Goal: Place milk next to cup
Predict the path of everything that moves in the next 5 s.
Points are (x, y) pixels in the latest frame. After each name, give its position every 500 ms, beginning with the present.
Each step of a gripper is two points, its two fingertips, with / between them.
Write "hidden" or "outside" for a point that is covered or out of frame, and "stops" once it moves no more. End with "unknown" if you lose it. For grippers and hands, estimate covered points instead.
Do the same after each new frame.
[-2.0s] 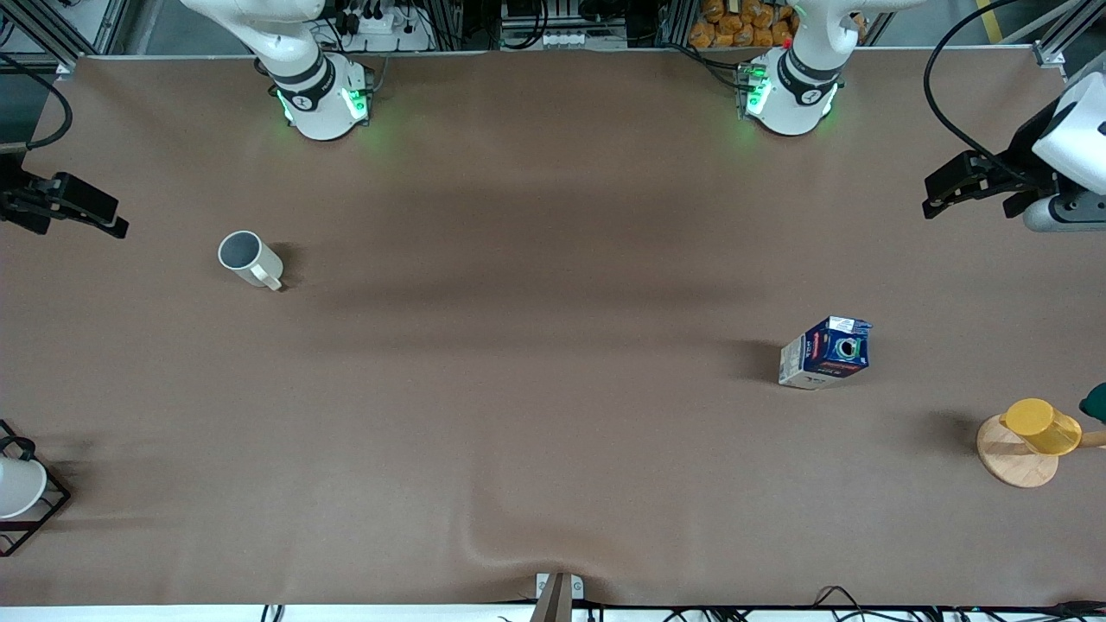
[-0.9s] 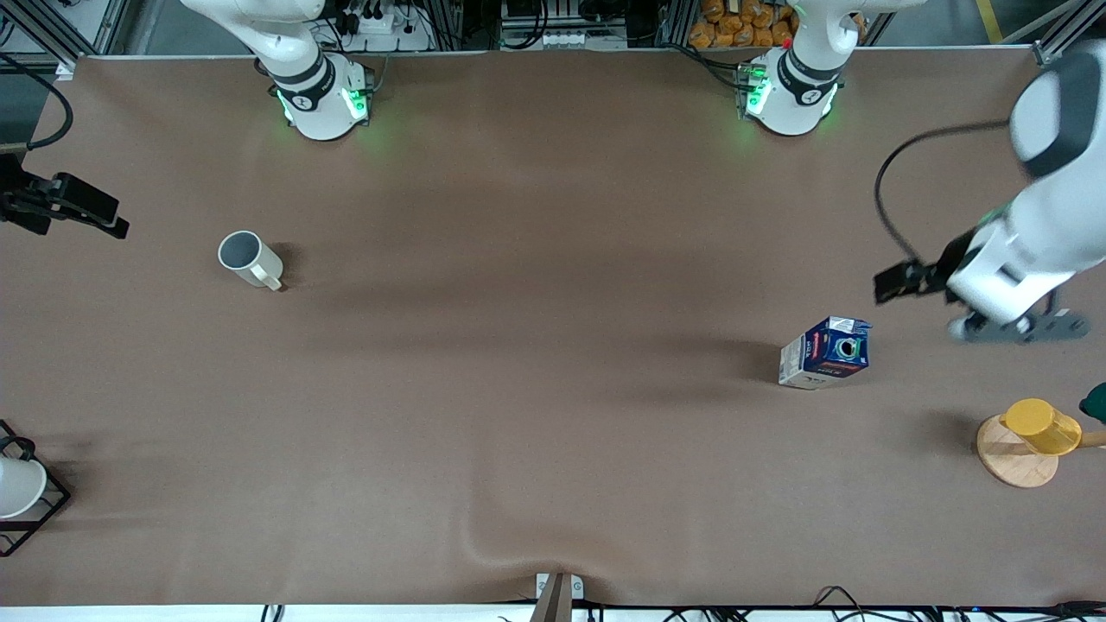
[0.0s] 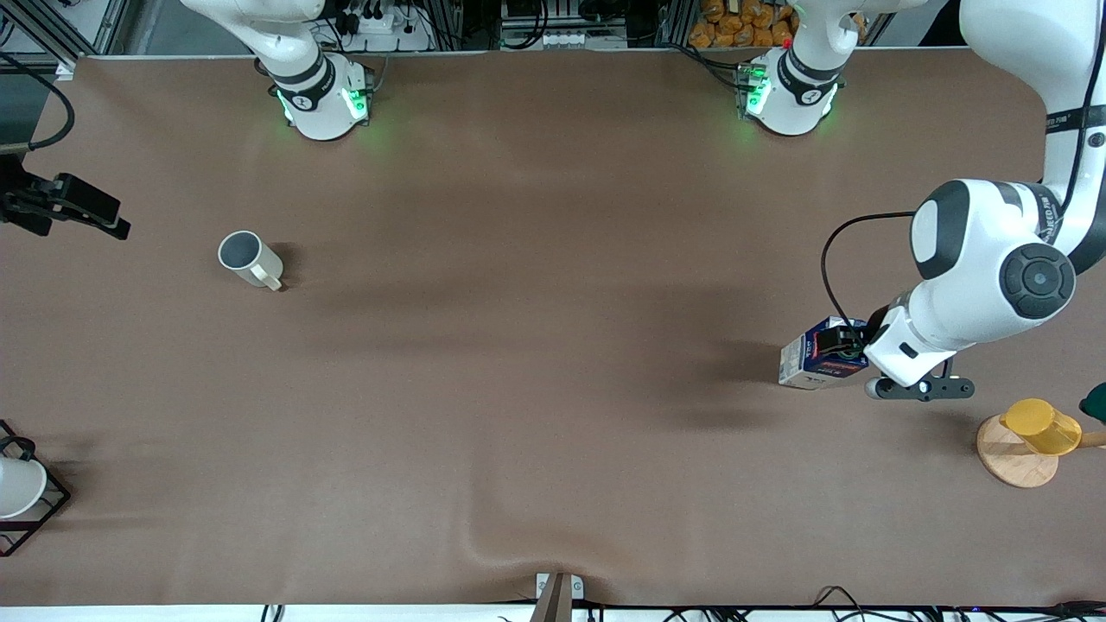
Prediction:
white mug: (251, 259) (251, 259) (251, 259) (251, 259) (251, 259) (258, 263) (283, 268) (410, 268) (507, 277) (532, 280) (531, 280)
blue and white milk carton: (824, 352) (824, 352) (824, 352) (824, 353) (823, 354) (789, 347) (746, 336) (735, 325) (707, 309) (672, 286) (657, 268)
robot's left gripper: (825, 351)/(880, 350) (819, 350)/(873, 351) (820, 350)/(867, 351) (824, 350)/(860, 352) (825, 352)/(860, 353) (785, 342)/(821, 345) (743, 330)/(779, 333) (740, 318)/(777, 319) (707, 302)/(744, 300) (666, 278)/(703, 274) (651, 260)/(688, 255)
robot's right gripper: (52, 229)/(125, 233) (154, 267)/(217, 266) (207, 220)/(261, 221) (221, 232)/(265, 239) (254, 257)/(290, 259) (274, 260)/(278, 260) (296, 259)/(299, 259) (422, 260)/(425, 260) (525, 279)/(528, 279) (544, 279)/(551, 280) (507, 286)/(549, 290)

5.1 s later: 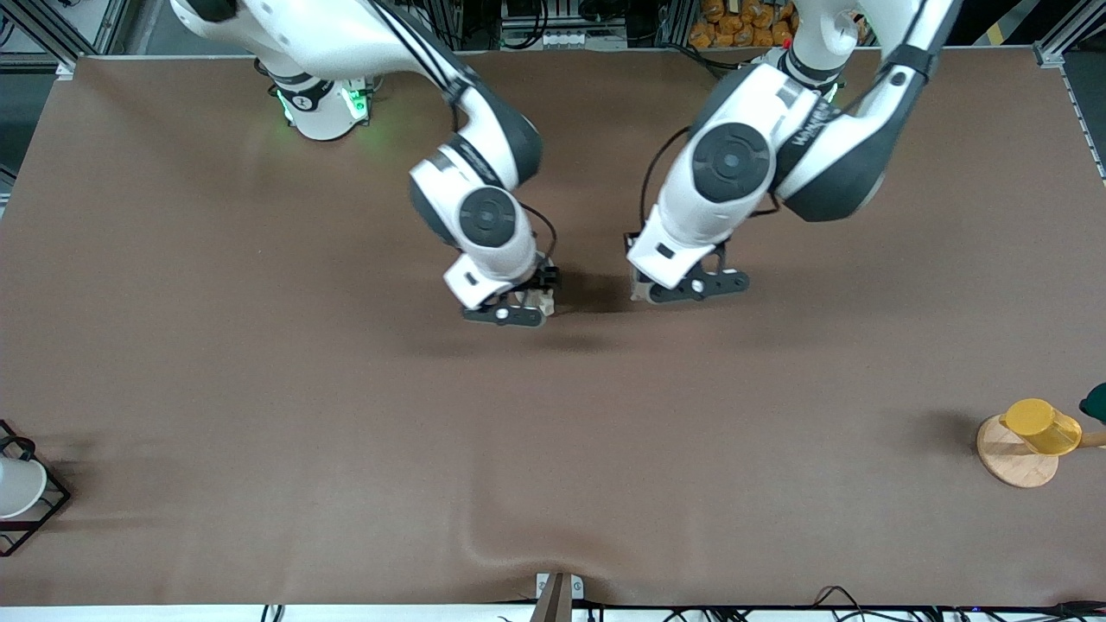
blue and white milk carton: (655, 266) (612, 232) (564, 214) (544, 215) (536, 219) stops
robot's left gripper: (644, 256)/(681, 250) (590, 218)/(625, 211) (536, 193)/(569, 185) (517, 199)/(548, 191) (515, 207)/(545, 201) (509, 212)/(540, 207) (509, 214)/(541, 210) (500, 216)/(548, 210) (520, 203)/(577, 193) (674, 255)/(733, 230) (829, 282)/(897, 264)
robot's right gripper: (494, 284)/(541, 288) (342, 274)/(402, 280) (169, 257)/(231, 269) (40, 235)/(105, 246) (9, 222)/(81, 225) (8, 218)/(82, 220) (9, 218)/(83, 220) (8, 216)/(82, 218) (18, 212)/(91, 215) (37, 212)/(109, 214) (46, 210)/(117, 213)

